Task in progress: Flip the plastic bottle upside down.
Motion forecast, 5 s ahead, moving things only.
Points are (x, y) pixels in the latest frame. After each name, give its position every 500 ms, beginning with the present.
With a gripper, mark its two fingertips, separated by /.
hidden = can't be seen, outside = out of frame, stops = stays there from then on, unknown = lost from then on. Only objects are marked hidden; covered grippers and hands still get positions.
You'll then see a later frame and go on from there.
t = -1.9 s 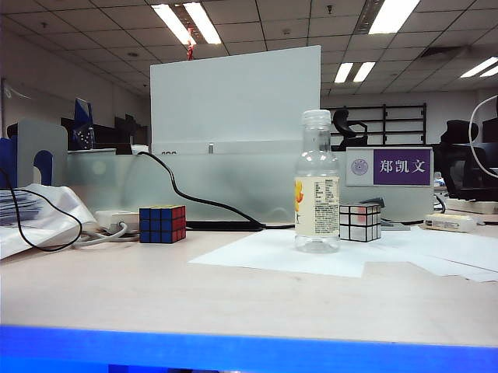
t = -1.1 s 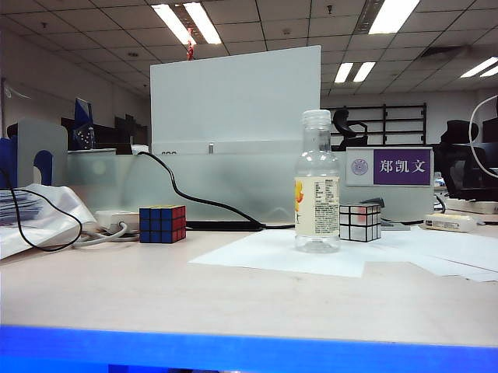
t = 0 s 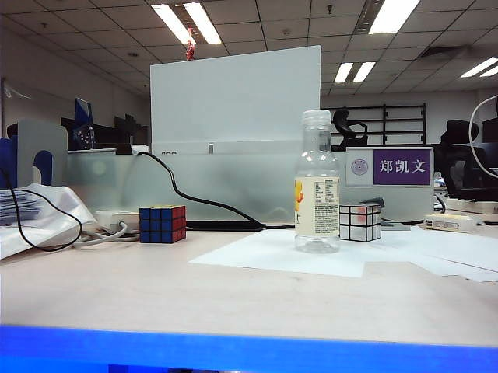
clear plastic bottle: (317, 183) (317, 183) (317, 183) (317, 183) (317, 183) (317, 183) (317, 183) (312, 184) (307, 184) (299, 182) (265, 76)
robot's right gripper: outside outside outside (371, 40)/(420, 54) (334, 143)/(379, 150) (319, 191)/(363, 193) (304, 195)/(346, 199) (293, 208)/(334, 212) (275, 208)/(315, 211) (281, 206)/(300, 209) (237, 74)/(245, 94)

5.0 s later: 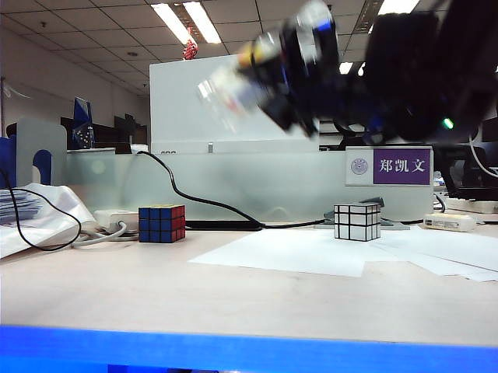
clear plastic bottle: (262, 66) hidden hidden hidden hidden hidden hidden hidden hidden (93, 103) (67, 137)
robot's left gripper: outside outside outside outside outside outside outside outside outside (71, 56)/(92, 35) (45, 83)/(67, 74)
robot's right gripper: (232, 60)/(239, 81) outside outside outside outside outside outside outside outside outside (399, 47)/(399, 48)

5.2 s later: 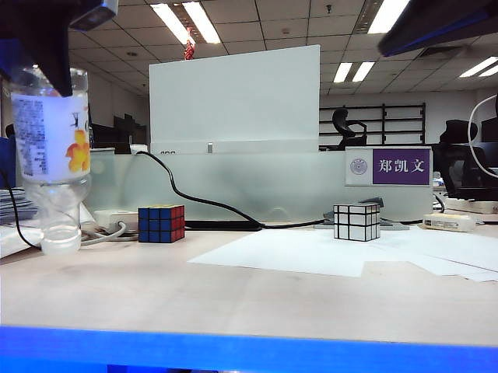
clear plastic bottle: (54, 155) (74, 165) (94, 150) (113, 136) (134, 158) (138, 174) (141, 174) (150, 174) (158, 174) (161, 175) (164, 176)
robot's left gripper: (45, 106)/(66, 97) (60, 124)/(81, 115) (94, 73)/(113, 54) (94, 78)/(114, 55) (131, 109)/(151, 84) (132, 116)/(152, 92) (134, 116)/(154, 93) (137, 117)/(158, 92) (137, 122)/(170, 86) (142, 121)/(176, 86) (155, 117)/(189, 85)
robot's right gripper: (387, 41)/(388, 41) (362, 36)/(363, 37) (355, 43)/(356, 44) (349, 38)/(349, 39) (346, 33)/(346, 33) stops

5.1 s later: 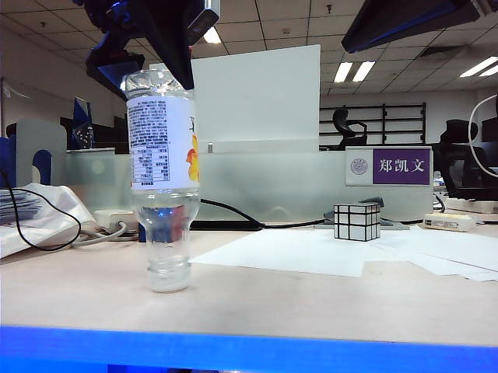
robot's left gripper: (155, 116)/(189, 85) (165, 111)/(200, 79) (196, 94)/(230, 51) outside outside outside outside outside outside outside outside
robot's right gripper: (346, 33)/(347, 34) (346, 33)/(347, 34) (346, 33)/(347, 34) (346, 33)/(347, 34) outside outside outside outside stops

